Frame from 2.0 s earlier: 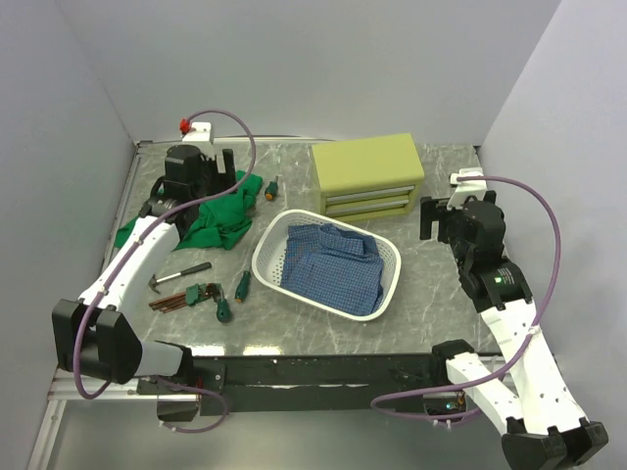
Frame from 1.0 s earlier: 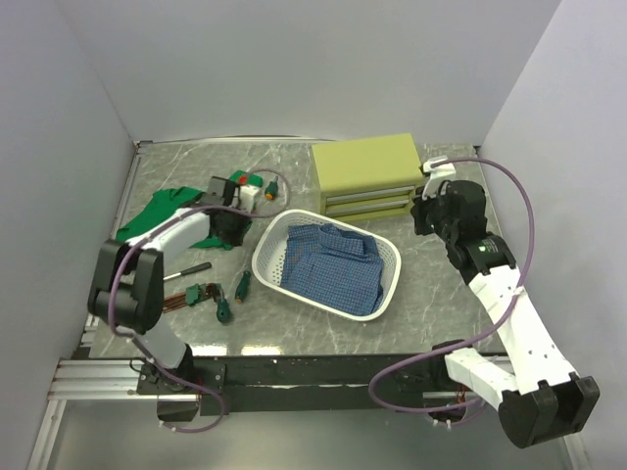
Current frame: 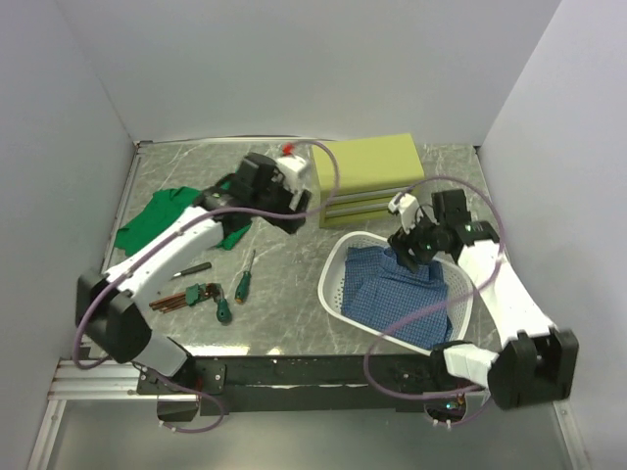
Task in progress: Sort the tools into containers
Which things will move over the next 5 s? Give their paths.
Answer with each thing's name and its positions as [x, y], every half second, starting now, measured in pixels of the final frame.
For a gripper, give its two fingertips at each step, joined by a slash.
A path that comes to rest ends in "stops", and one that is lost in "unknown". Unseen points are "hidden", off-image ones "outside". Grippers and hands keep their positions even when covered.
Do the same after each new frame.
white plastic basket: [396, 293] [395, 293] [392, 293] [398, 292] [416, 292] [440, 294] [462, 295] stops
blue checked cloth: [396, 296] [396, 296] [393, 295] [397, 294] [411, 294] [433, 295] [454, 297] stops
olive green drawer chest: [367, 178] [367, 178] [367, 178] [367, 178] [367, 178] [367, 178] [367, 178] [363, 179] [333, 183] [324, 184] [324, 185]
robot's left gripper: [282, 207]/[305, 222] [255, 193]/[279, 204] [266, 227]/[273, 231] [294, 283]/[294, 283] [369, 271]/[369, 271] [346, 232]/[346, 232] [299, 173]/[299, 173] [296, 180]/[296, 180] [276, 180]/[276, 180] [259, 194]/[259, 194] [260, 199]/[260, 199]
robot's right gripper: [399, 261]/[415, 242] [412, 249]/[429, 235] [411, 199]/[436, 184] [454, 186]/[491, 174] [473, 190]/[514, 183] [458, 184]/[466, 183] [447, 138]/[447, 138] [407, 160]/[407, 160] [377, 206]/[377, 206] [400, 136]/[400, 136] [358, 146]/[358, 146]

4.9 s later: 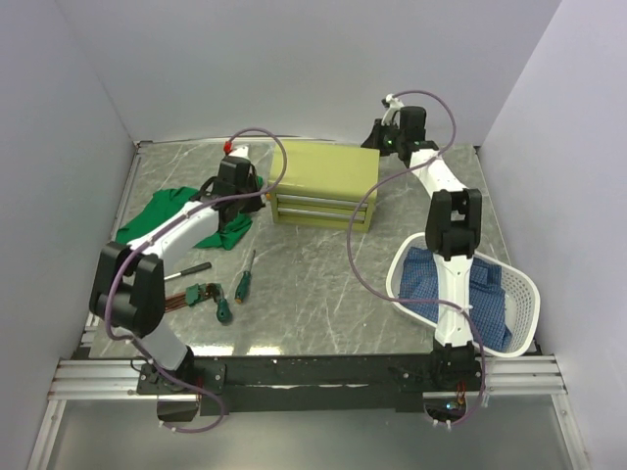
olive green drawer chest: [324, 184] [320, 193] [339, 199] [348, 202] [351, 204] [351, 204] [352, 204] [354, 206] [357, 206] [356, 207] [351, 208]
robot's left gripper: [260, 200]/[260, 200] [262, 187]/[262, 187] [289, 178]/[289, 178] [284, 183]/[303, 177] [285, 207]/[298, 194] [295, 215]/[304, 205] [315, 217]/[323, 209] [323, 213]/[326, 208] [332, 220]/[335, 214] [330, 218]/[331, 217] [298, 229]/[299, 227]
robot's right gripper: [362, 144]/[362, 144] [354, 175]/[354, 175] [369, 186]/[369, 186] [383, 192]/[388, 191] [386, 149]/[406, 143] [349, 153]/[368, 148] [343, 168]/[363, 163] [338, 171]/[358, 164] [337, 171]/[356, 163] stops

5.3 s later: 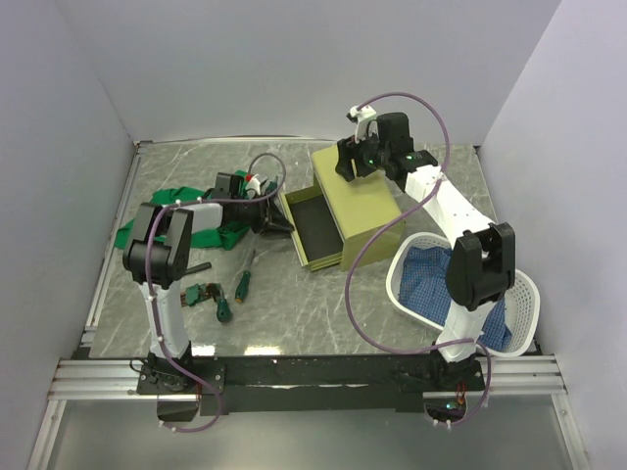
small claw hammer: [178, 275] [178, 275] [178, 275] [178, 275] [178, 275] [178, 275] [178, 275] [189, 258] [218, 210] [266, 188] [301, 193]
robot's left gripper: [288, 232]/[293, 227] [257, 211]/[272, 208] [251, 170]/[266, 170] [241, 186]/[259, 188] [163, 242]/[178, 255] [177, 258]/[187, 272] [189, 264]/[196, 276] [192, 267]/[192, 267] [208, 187]/[209, 187] [272, 170]/[272, 170] [305, 177]/[305, 176]
robot's right gripper: [337, 169]/[355, 160] [336, 169]/[355, 159] [336, 169]/[355, 158] [337, 168]/[356, 157] [337, 170]/[356, 158] [337, 175]/[357, 163] [340, 179]/[359, 166] [340, 179]/[359, 166] [341, 178]/[361, 165] [345, 177]/[366, 164] [351, 175]/[373, 163]

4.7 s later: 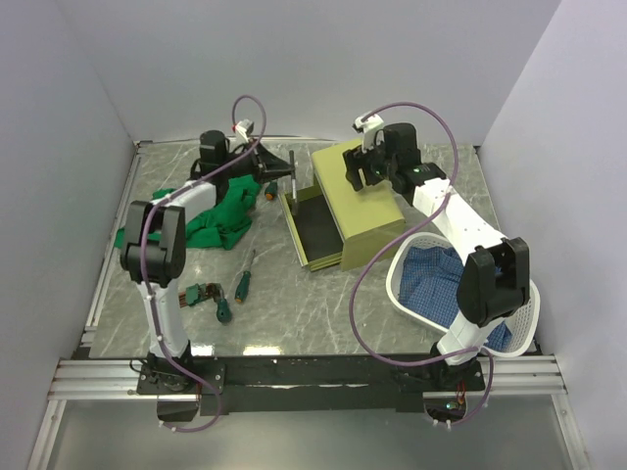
small claw hammer: [293, 184] [308, 201] [313, 217] [320, 226] stops
hex key set in green holder: [186, 298] [186, 298] [186, 298] [186, 298] [186, 298] [186, 298] [186, 296] [186, 281] [222, 222] [285, 214] [309, 214]
robot's left gripper: [294, 169]/[294, 168] [307, 187]/[307, 186] [310, 205]/[311, 203] [294, 190]/[304, 171] [231, 202]/[250, 201] [188, 261]/[203, 285] [190, 279]/[200, 304] [192, 285]/[195, 294] [233, 192]/[241, 199] [296, 205]/[302, 201] [304, 208]/[310, 200]

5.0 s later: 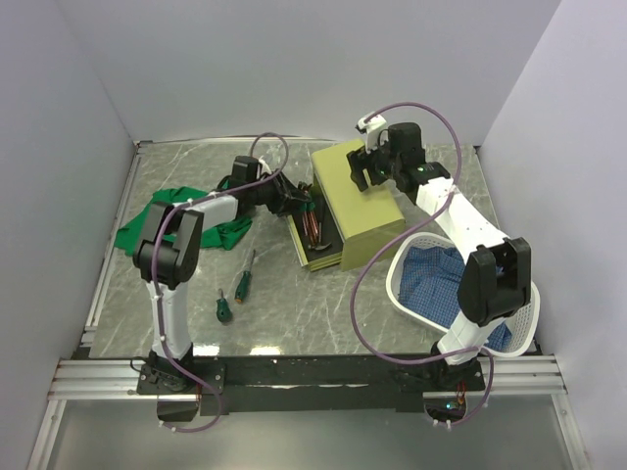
hex key set in green holder: [310, 214] [320, 226] [317, 226] [317, 226] [317, 226] [317, 226] [317, 226] hidden hidden hidden hidden
robot's left gripper: [304, 208]/[310, 200] [308, 213]/[323, 199] [280, 182]/[293, 167] [229, 217]/[255, 215] [235, 240]/[252, 245] [263, 246]/[263, 246] [289, 241]/[289, 241] [320, 227]/[320, 227] [329, 233]/[330, 233] [294, 216]/[303, 215] [259, 221]/[271, 219]

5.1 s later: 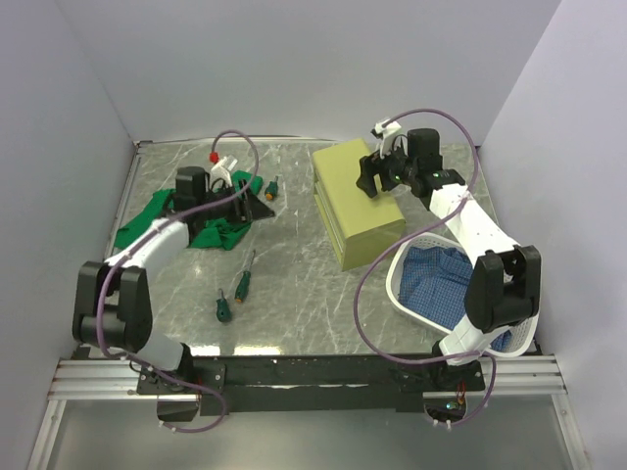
long green-handled screwdriver: [245, 279] [245, 279] [245, 279] [245, 279] [245, 279] [245, 279] [245, 279] [245, 279] [245, 279] [250, 269] [283, 193]
robot's left gripper: [265, 216]/[275, 213] [314, 209]/[317, 202] [329, 211]/[331, 204] [332, 206]/[332, 204] [308, 208]/[308, 208] [283, 214]/[283, 214] [259, 217]/[270, 212] [236, 259]/[251, 262] [235, 276]/[250, 281] [250, 272]/[251, 273] [289, 194]/[290, 194]
robot's right gripper: [356, 185]/[377, 171] [356, 184]/[377, 170] [356, 184]/[378, 170] [355, 184]/[377, 170] [353, 185]/[375, 170] [348, 179]/[369, 162] [335, 185]/[354, 167] stops

